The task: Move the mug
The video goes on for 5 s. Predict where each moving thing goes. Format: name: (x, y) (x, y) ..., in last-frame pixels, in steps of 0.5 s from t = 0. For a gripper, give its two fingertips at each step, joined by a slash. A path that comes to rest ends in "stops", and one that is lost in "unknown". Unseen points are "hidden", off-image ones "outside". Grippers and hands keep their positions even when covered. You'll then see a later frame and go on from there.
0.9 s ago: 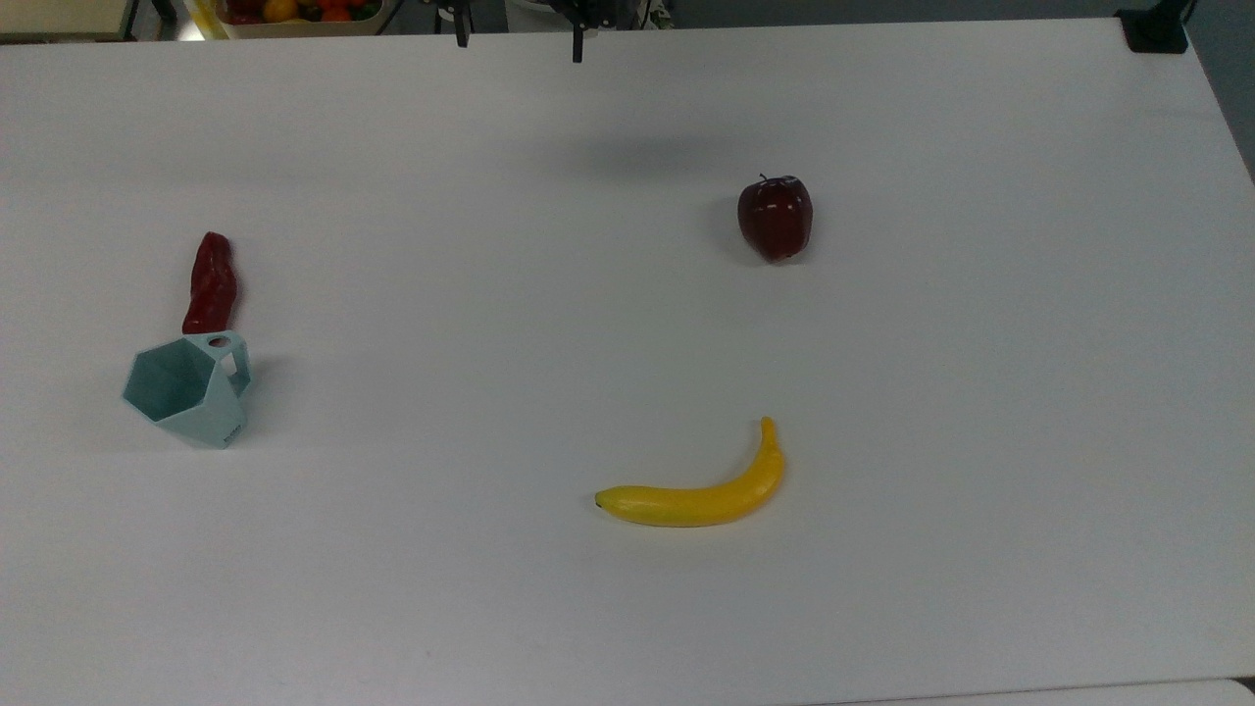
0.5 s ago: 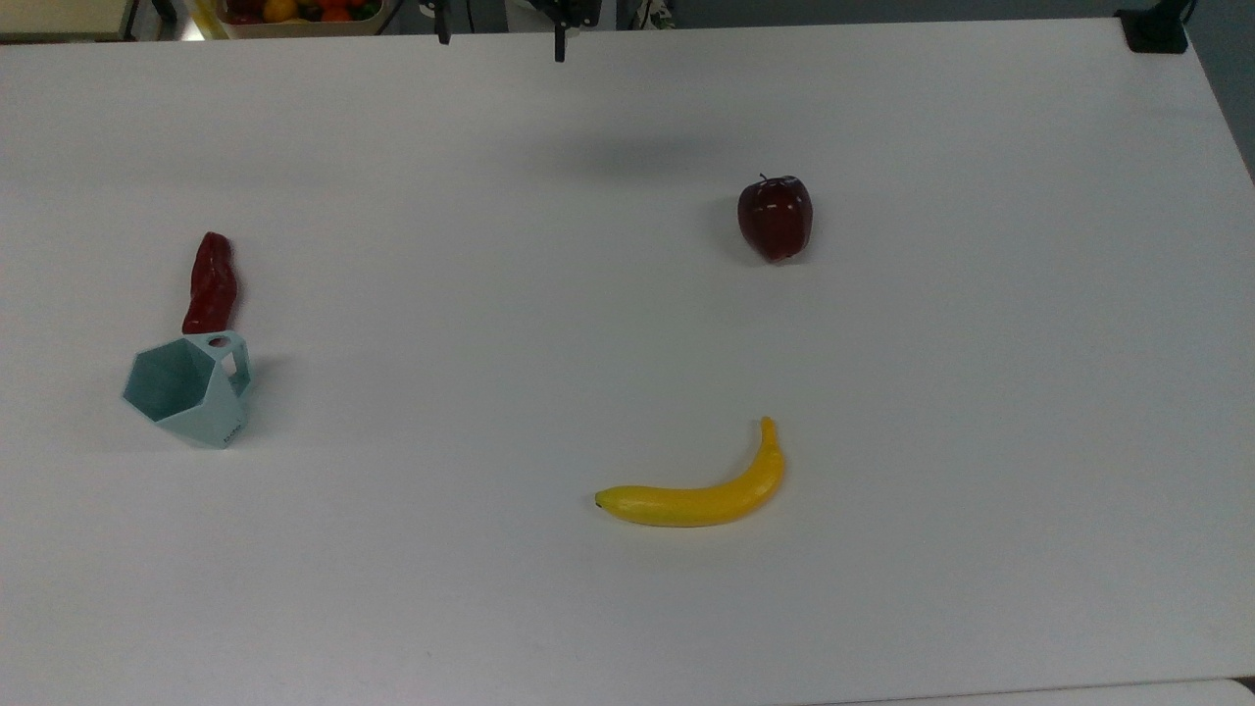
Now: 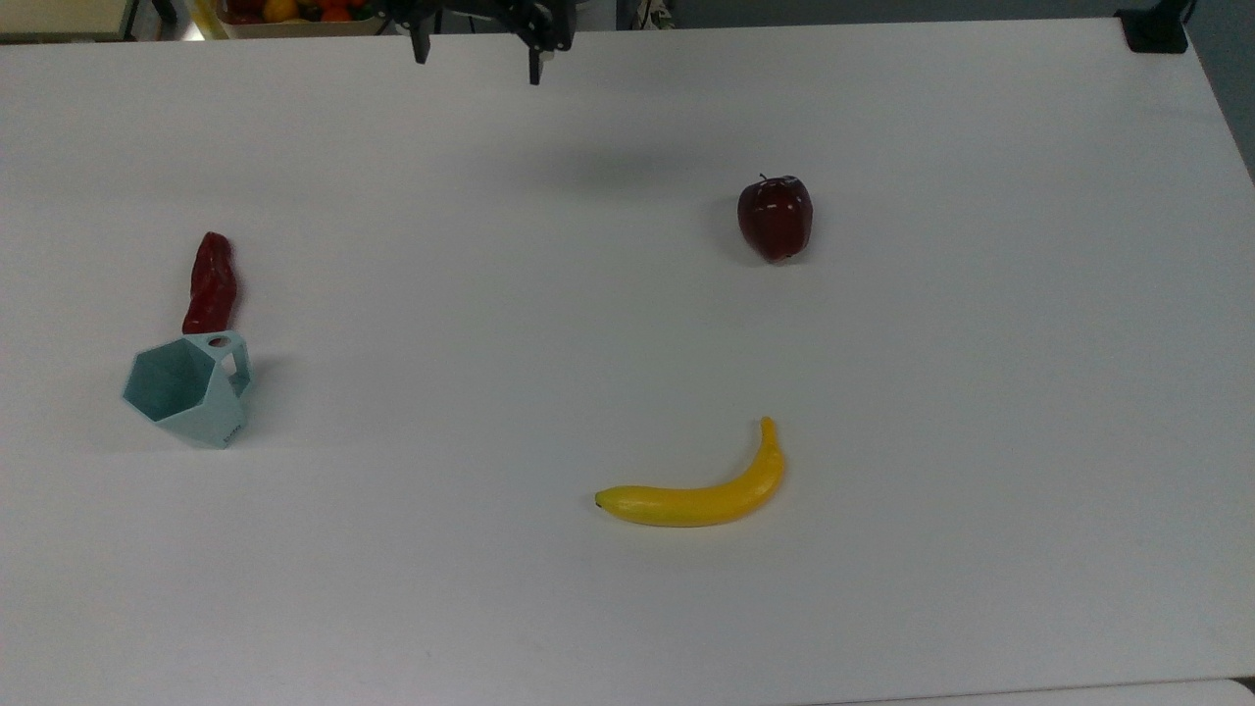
teal hexagonal mug: (190, 390) (190, 390) (190, 390) (190, 390) (187, 391) (183, 394) (190, 394) (322, 350) (484, 294) (533, 269) (532, 262)
gripper: (425, 57)/(528, 75) (318, 151)/(410, 184) (237, 239)/(311, 284) (198, 301)/(257, 345) (214, 346)/(257, 378) (224, 362)/(240, 374) (221, 360)/(238, 372) (339, 322)/(360, 331) (501, 251)/(522, 255) (534, 236)/(555, 240) (521, 219)/(558, 226)

